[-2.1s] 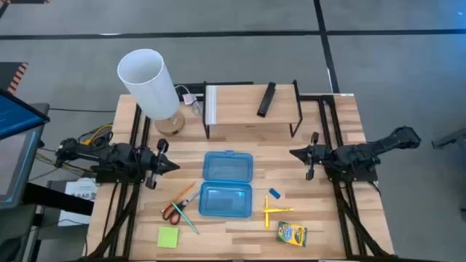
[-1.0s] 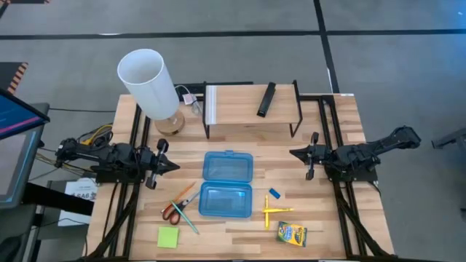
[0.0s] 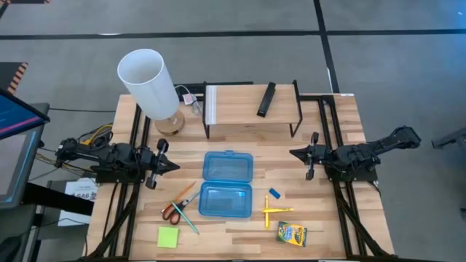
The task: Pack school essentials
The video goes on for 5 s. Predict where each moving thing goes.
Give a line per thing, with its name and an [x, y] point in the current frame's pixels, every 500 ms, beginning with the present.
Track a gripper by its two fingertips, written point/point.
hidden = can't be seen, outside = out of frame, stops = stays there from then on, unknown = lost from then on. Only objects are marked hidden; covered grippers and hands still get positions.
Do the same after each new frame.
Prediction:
yellow marker: [278, 210] [278, 210] [278, 210] [278, 210] [278, 210] [278, 210] [278, 210] [278, 210] [280, 207] [254, 195] [232, 194]
robot's left gripper: [180, 168]/[180, 168] [180, 168]/[180, 168] [179, 167]/[179, 167] [179, 160]/[179, 160] stops
robot's right gripper: [290, 152]/[290, 151] [290, 152]/[290, 151] [291, 149]/[291, 148] [297, 147]/[297, 145] [279, 171]/[279, 169] [271, 204]/[271, 197] [271, 215]/[272, 206] [274, 215]/[275, 208] [275, 210]/[275, 208] [248, 197]/[248, 195] [228, 198]/[228, 196]

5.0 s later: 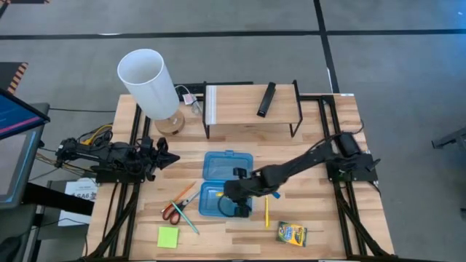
robot's left gripper: [180, 158]/[180, 158] [179, 160]/[179, 160] [176, 164]/[176, 164] [178, 166]/[178, 166] [182, 171]/[182, 171] [182, 187]/[181, 190] [182, 207]/[179, 213] [186, 214]/[184, 220] [188, 212]/[184, 220] [185, 215]/[184, 218] [184, 211]/[184, 211]
robot's right gripper: [228, 198]/[228, 196] [229, 200]/[229, 193] [243, 198]/[244, 190] [253, 197]/[254, 189] stops

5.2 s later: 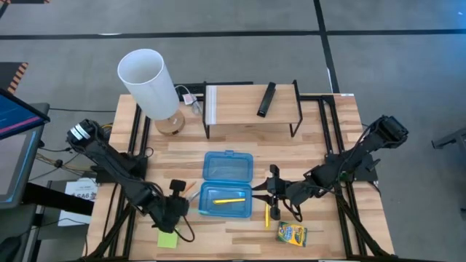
robot's left gripper: [188, 207]/[188, 207] [217, 201]/[217, 201] [226, 199]/[226, 199] [227, 196]/[226, 201] [218, 196]/[217, 202] [192, 196]/[191, 200] [180, 188]/[181, 192] [180, 193]/[181, 196] [177, 194]/[178, 197] [177, 191]/[177, 192] [175, 185]/[175, 185]

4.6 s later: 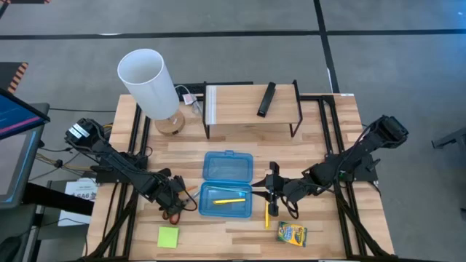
orange pencil: [179, 195] hidden hidden [201, 188] [216, 193] [226, 196] [226, 193] stops
robot's left gripper: [177, 191]/[177, 191] [175, 184]/[175, 184] [175, 184]/[175, 184] [192, 184]/[192, 184] [216, 195]/[216, 195] [227, 197]/[227, 197] [227, 193]/[226, 197] [212, 188]/[211, 194] [201, 191]/[200, 197] stops
robot's right gripper: [251, 193]/[252, 186] [251, 192]/[252, 186] [251, 190]/[251, 183] [251, 189]/[252, 183] [254, 189]/[255, 182] [255, 188]/[256, 181] stops

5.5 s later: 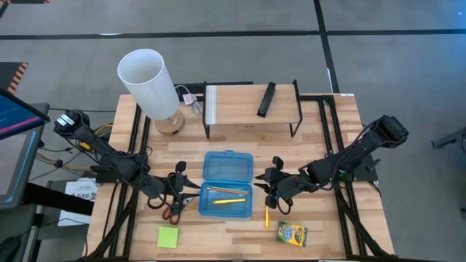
robot's right gripper: [254, 184]/[255, 178] [254, 184]/[255, 178] [254, 185]/[255, 178] [254, 184]/[255, 178] [254, 185]/[256, 179] [255, 185]/[256, 179] [255, 185]/[256, 179] [255, 185]/[256, 179] [256, 186]/[257, 179] [258, 185]/[259, 179] [263, 189]/[264, 183]

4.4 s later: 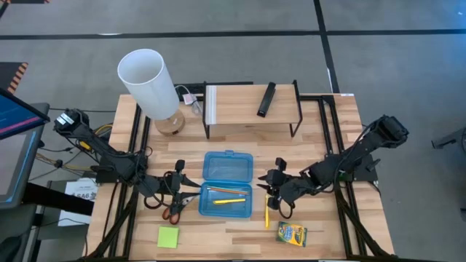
robot's left gripper: [201, 187]/[201, 193] [202, 187]/[201, 193] [204, 181]/[204, 187] [198, 179]/[197, 185] [194, 178]/[194, 184] stops
robot's right gripper: [257, 185]/[258, 179] [261, 188]/[262, 182] [269, 195]/[271, 189] [275, 197]/[277, 191] [271, 195]/[274, 189] [265, 206]/[267, 200] [262, 217]/[264, 211] [264, 221]/[268, 216] [265, 219]/[269, 214] [264, 208]/[267, 203] [273, 211]/[276, 206]

